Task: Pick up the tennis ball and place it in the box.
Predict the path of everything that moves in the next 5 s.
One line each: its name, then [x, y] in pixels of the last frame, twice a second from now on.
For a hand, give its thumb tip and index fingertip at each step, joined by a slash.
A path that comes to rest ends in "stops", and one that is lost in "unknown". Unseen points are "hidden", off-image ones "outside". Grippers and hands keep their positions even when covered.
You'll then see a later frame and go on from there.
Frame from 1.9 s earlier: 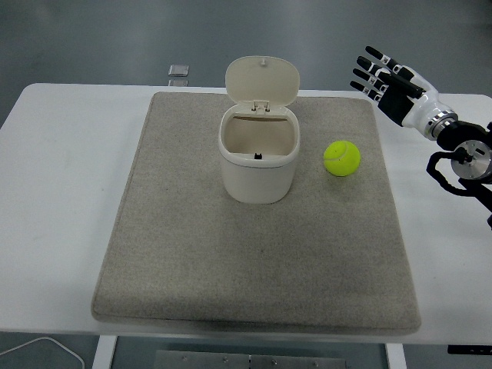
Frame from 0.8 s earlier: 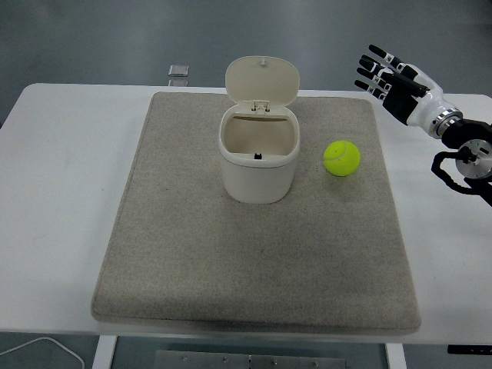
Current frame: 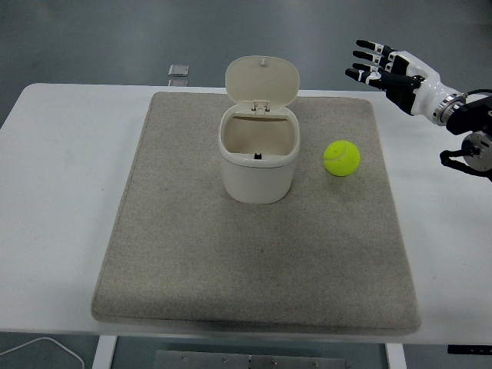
yellow-green tennis ball: [341, 158] [341, 158] [341, 158] [341, 158] [341, 158] [346, 159] [354, 159] stops
black and white robot hand: [369, 82]/[357, 42] [344, 119]/[340, 75] [349, 153]/[331, 110] [346, 176]/[326, 135] [339, 178]/[321, 144] [334, 179]/[322, 156] [334, 176]/[326, 163] [335, 177]/[317, 150] [345, 179]/[324, 144] [351, 181]/[330, 148] [351, 179]/[333, 153]

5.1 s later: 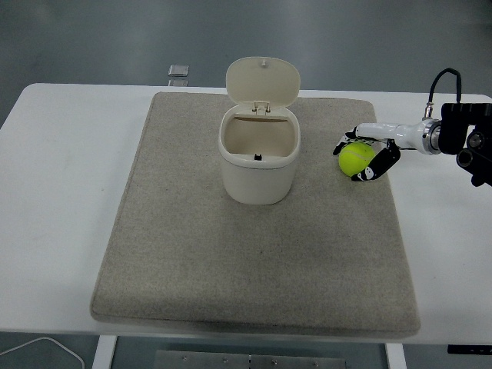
yellow-green tennis ball: [357, 160] [357, 160] [352, 147] [357, 117] [327, 108] [305, 109] [295, 106] [277, 110] [267, 114] [266, 117] [268, 122]
black and white robot hand: [351, 178]/[334, 154] [351, 178]/[335, 156] [345, 165]/[329, 143] [350, 138]/[330, 113] [322, 132]/[298, 107] [300, 132]/[276, 108] [289, 128]/[266, 104] [271, 132]/[247, 107] [260, 136]/[238, 110] [259, 138]/[237, 113] [260, 142]/[236, 113]

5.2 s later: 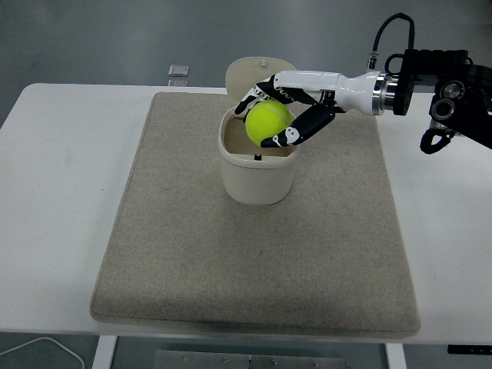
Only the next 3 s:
yellow-green tennis ball: [268, 124] [267, 143] [258, 153] [254, 152] stops
black and white robot hand: [261, 144]/[235, 112] [264, 148]/[235, 110] [307, 136]/[272, 94] [338, 115]/[310, 71] [344, 93]/[333, 48] [354, 61]/[356, 27] [367, 37]/[375, 24]

